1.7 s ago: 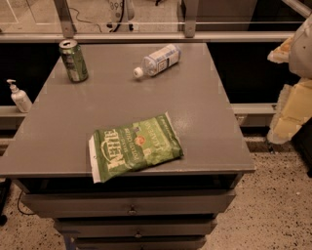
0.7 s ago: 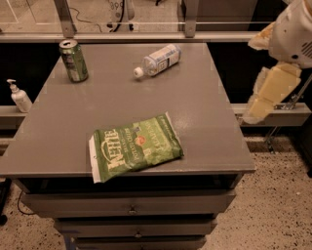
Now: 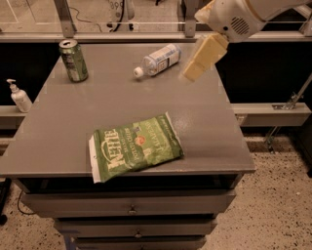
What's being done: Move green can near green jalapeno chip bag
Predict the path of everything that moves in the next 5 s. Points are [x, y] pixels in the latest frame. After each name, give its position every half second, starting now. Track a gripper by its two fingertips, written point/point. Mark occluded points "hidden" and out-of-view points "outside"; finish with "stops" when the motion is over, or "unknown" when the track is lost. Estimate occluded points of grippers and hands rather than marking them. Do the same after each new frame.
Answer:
robot gripper: [183, 80]/[196, 16] [159, 74]/[176, 12] [140, 72]/[162, 17] [125, 72]/[151, 26] [106, 65]/[135, 28] [88, 58]/[115, 27] [74, 60]/[98, 31] [64, 63]/[84, 36] [58, 63]/[73, 40] [58, 61]/[68, 47] [63, 59]/[70, 49]

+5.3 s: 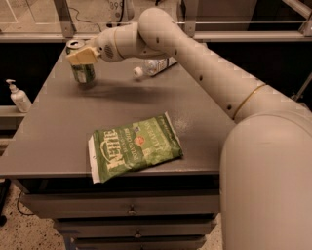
green soda can: [80, 62] [94, 61] [103, 62] [108, 64] [122, 65] [132, 74] [139, 83] [144, 90] [146, 94] stops
robot gripper: [68, 58]/[75, 48] [82, 58]/[89, 46] [91, 59]/[97, 47] [97, 61]/[103, 48] [110, 62]/[116, 49] [122, 72]/[127, 58] [130, 82]/[134, 68] [136, 88]/[140, 74] [138, 94]/[141, 75] [139, 100]/[141, 75] [140, 106]/[141, 74]

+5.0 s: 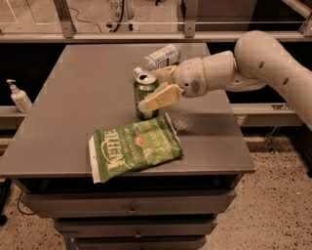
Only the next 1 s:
robot gripper: [140, 106]/[141, 74] [163, 100]/[171, 58] [186, 93]/[200, 42]

